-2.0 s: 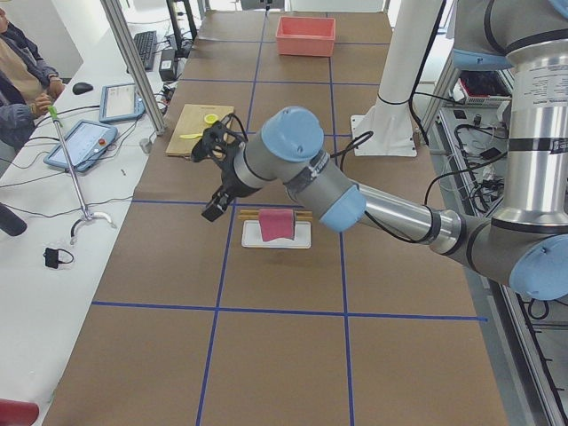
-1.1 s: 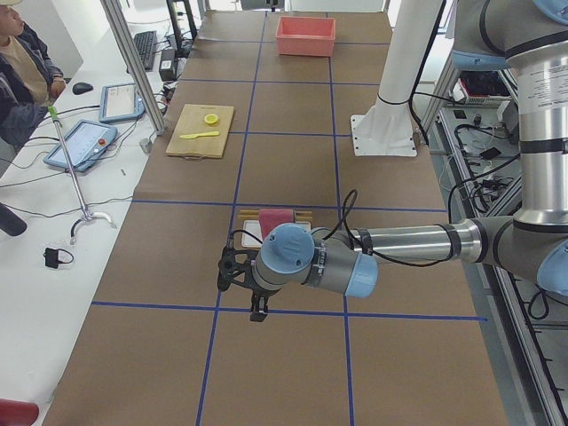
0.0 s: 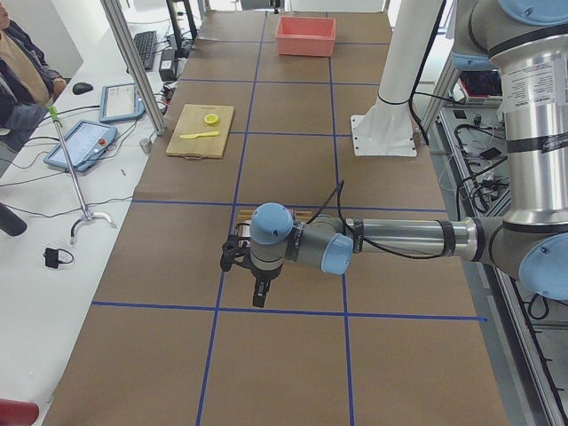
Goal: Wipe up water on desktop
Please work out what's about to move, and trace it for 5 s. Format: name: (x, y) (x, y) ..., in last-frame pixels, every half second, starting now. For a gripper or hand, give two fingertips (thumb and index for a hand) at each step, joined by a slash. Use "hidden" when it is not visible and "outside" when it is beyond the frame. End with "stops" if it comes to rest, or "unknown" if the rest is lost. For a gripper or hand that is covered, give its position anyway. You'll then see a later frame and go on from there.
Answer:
robot's left gripper: (259, 300)/(267, 270) (254, 287)/(262, 258) (260, 287)/(266, 257) (264, 248)/(263, 222) (271, 225)/(269, 204) (267, 226)/(266, 209) (269, 225)/(268, 213) (269, 221)/(268, 216) stops
robot's right gripper: (279, 13)/(274, 5) (278, 13)/(274, 6) (278, 15)/(273, 8) (278, 17)/(272, 10) (278, 22)/(272, 15) stops

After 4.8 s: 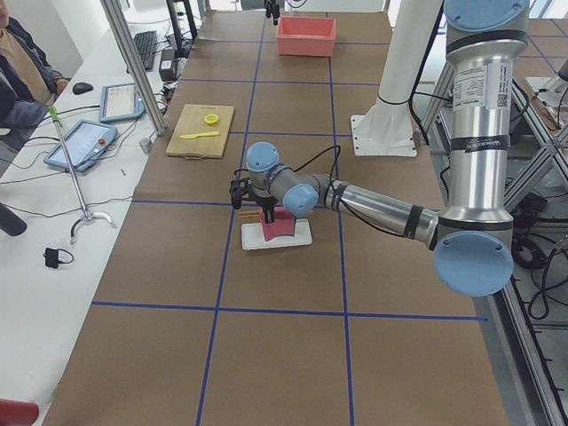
red cloth: (278, 224) (278, 224) (278, 225) (278, 226) (279, 221) (279, 213) (276, 189) (267, 136) (263, 113) (261, 105) (263, 100)
robot's left gripper: (270, 219)/(269, 214) (270, 220)/(269, 215) (270, 221)/(270, 216) (271, 225)/(270, 213) (270, 220)/(270, 217) (270, 216)/(270, 215) (267, 177)/(267, 176) (258, 119)/(257, 118) (259, 98)/(259, 97) (255, 92)/(255, 91) (258, 90)/(258, 90)
robot's right gripper: (278, 24)/(272, 17) (278, 24)/(272, 17) (279, 24)/(273, 18) (279, 24)/(273, 18) (279, 24)/(273, 18) (279, 24)/(272, 18) (271, 34)/(263, 28) (272, 46)/(261, 41) (279, 59)/(266, 54) (288, 81)/(275, 75) (286, 81)/(272, 75)

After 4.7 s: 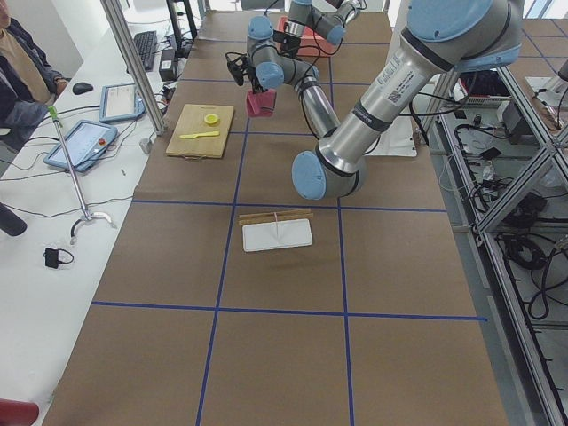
red cloth: (261, 103) (264, 98) (267, 94) (269, 91) (270, 90) (271, 92) (276, 95) (284, 100) (286, 91) (284, 76) (283, 83)
human hand on the right: (58, 87)/(59, 93) (58, 87)/(59, 93) (58, 87)/(59, 93) (47, 70)/(48, 72) (25, 35)/(26, 29) (12, 25)/(11, 16) (13, 31)/(12, 25) (40, 70)/(40, 73) (53, 84)/(55, 90) (59, 85)/(60, 91) (59, 85)/(61, 91)
robot's left gripper: (256, 92)/(255, 92) (260, 89)/(259, 88) (263, 84)/(262, 83) (264, 82)/(264, 81) (265, 80)/(265, 79) (265, 81)/(264, 80) (259, 91)/(248, 78) (252, 105)/(236, 87) (248, 107)/(232, 89) (244, 121)/(228, 102) (241, 143)/(227, 123)
robot's right gripper: (288, 82)/(275, 76) (284, 82)/(271, 75) (286, 85)/(272, 78) (285, 86)/(272, 79) (281, 86)/(273, 82) (277, 84)/(276, 84) (282, 91)/(281, 91) (292, 99)/(291, 99) (292, 90)/(292, 89) (288, 72)/(288, 72) (288, 96)/(287, 95)

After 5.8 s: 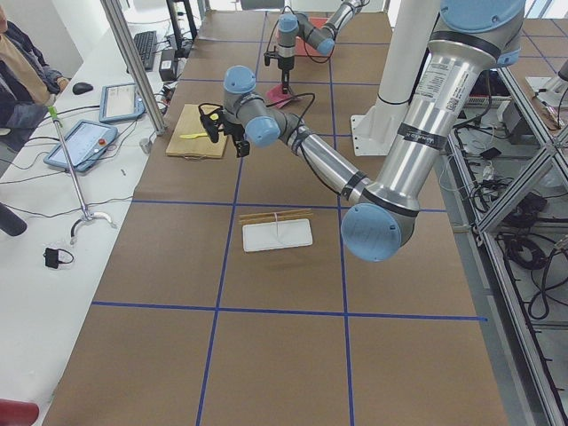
red cloth: (280, 96) (283, 88) (285, 87) (286, 100) (284, 91) (281, 67) (285, 48) (293, 32) (301, 16) (306, 27) (308, 38)
robot's left gripper: (239, 156)/(227, 136) (238, 159)/(226, 139) (236, 174)/(226, 152) (234, 178)/(225, 156) (232, 186)/(223, 164) (231, 192)/(224, 170) (232, 204)/(225, 181) (233, 208)/(226, 185) (233, 206)/(226, 183) (233, 206)/(226, 183) (238, 210)/(230, 186)
robot's right gripper: (286, 93)/(286, 92) (287, 71)/(287, 70) (292, 87)/(292, 86) (293, 104)/(293, 104) (289, 89)/(289, 89) (286, 63)/(286, 63) (284, 35)/(284, 35) (293, 15)/(293, 14) (305, 9)/(305, 8) (313, 10)/(313, 9) (315, 12)/(312, 6)

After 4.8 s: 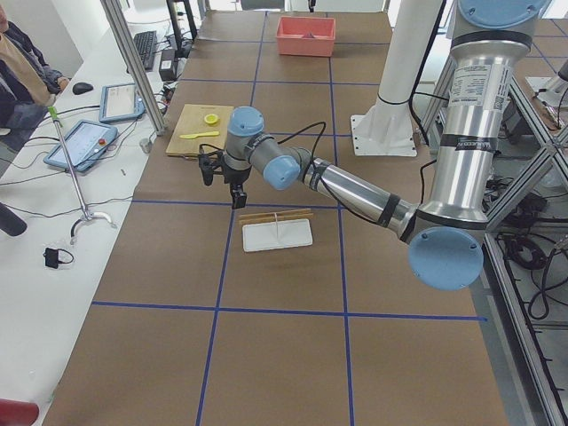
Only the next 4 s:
robot's left gripper: (235, 208)/(228, 184) (242, 216)/(236, 192) (253, 261)/(256, 235) (268, 294)/(273, 265) (277, 294)/(279, 264) (273, 299)/(275, 267) (277, 316)/(280, 284) (278, 315)/(282, 283) (276, 307)/(281, 276)
robot's right gripper: (315, 11)/(313, 8) (309, 12)/(305, 4) (293, 14)/(289, 6) (288, 16)/(284, 8) stops

